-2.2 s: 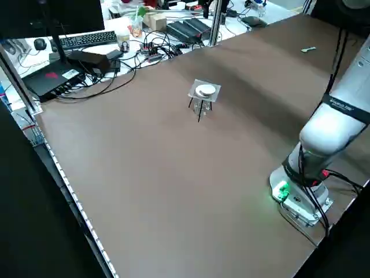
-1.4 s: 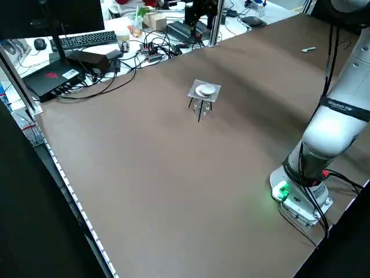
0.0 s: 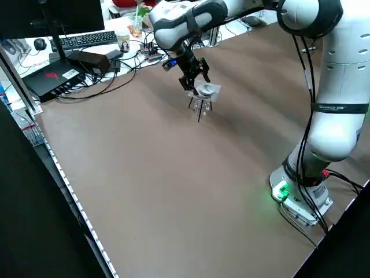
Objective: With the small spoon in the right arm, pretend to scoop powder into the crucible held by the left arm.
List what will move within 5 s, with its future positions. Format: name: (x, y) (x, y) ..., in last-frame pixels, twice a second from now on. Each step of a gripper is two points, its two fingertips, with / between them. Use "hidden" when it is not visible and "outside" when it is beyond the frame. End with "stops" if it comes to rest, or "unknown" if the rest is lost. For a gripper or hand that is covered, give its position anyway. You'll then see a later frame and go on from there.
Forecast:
small white crucible: (207, 90) (207, 90) (207, 89) (208, 89) (208, 89) (208, 89) (208, 89) (209, 87) (209, 83) (217, 75) (238, 58)
small pale green spoon: (308, 49) (308, 49) (308, 49) (308, 49) (308, 49) (307, 51) (304, 54) (300, 59) (294, 65) (290, 69) (287, 70)
left gripper: (197, 94)/(209, 82) (200, 98)/(209, 89) (202, 99)/(208, 91) (202, 97)/(208, 90) (203, 95)/(208, 90) (204, 93)/(208, 88) (204, 92)/(209, 88) (205, 91)/(208, 87) (205, 87)/(208, 84) (212, 79)/(214, 77) (234, 63)/(236, 60)
right gripper: outside outside outside outside (312, 49)/(316, 47) (313, 53)/(315, 50) (312, 55)/(313, 53) (307, 60)/(309, 57) (301, 66)/(302, 64) (295, 71)/(296, 68) (290, 71)/(291, 68)

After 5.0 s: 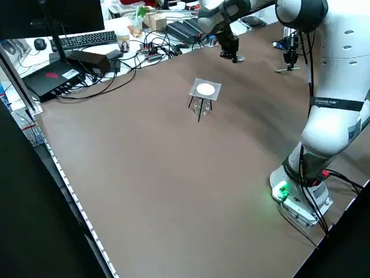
small white crucible: (238, 58) (245, 56) (252, 53) (257, 52) (262, 51) (266, 50) (265, 49) (254, 46) (237, 55) (218, 65) (213, 74)
small pale green spoon: (287, 70) (287, 55) (286, 40) (285, 43) (283, 46) (281, 48) (282, 42) (291, 35) (299, 38) (308, 42) (307, 45)
left gripper: (234, 63)/(236, 60) (242, 60)/(244, 58) (249, 57)/(251, 55) (254, 56)/(256, 54) (259, 55)/(261, 53) (263, 54)/(265, 52) (262, 53)/(264, 51) (252, 50)/(254, 48) (233, 60)/(235, 58) (214, 71)/(216, 68) (209, 80)/(212, 77)
right gripper: (290, 71)/(291, 68) (289, 57)/(291, 54) (289, 42)/(290, 40) (288, 45)/(289, 43) (287, 48)/(287, 45) (285, 50)/(285, 47) (285, 45)/(285, 42) (297, 35)/(296, 32) (305, 39)/(304, 36) (312, 43)/(312, 40) (311, 45)/(311, 42)

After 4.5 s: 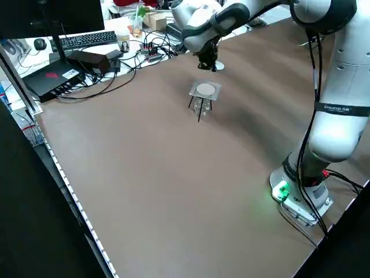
small white crucible: (217, 65) (213, 74) (210, 83) (208, 86) stops
left gripper: (213, 71)/(215, 69) (209, 80)/(212, 78) (206, 89)/(208, 86) (202, 80)/(209, 78) (199, 59)/(211, 59) (196, 38)/(214, 39) (205, 16)/(223, 16) (213, 6)/(230, 6) (217, 3)/(234, 4) stops
right gripper: (313, 43)/(312, 40) (311, 45)/(311, 42) (309, 48)/(309, 45) (310, 46)/(311, 43) (313, 41)/(315, 38) (316, 37)/(320, 33) (319, 26)/(325, 24) outside outside outside outside

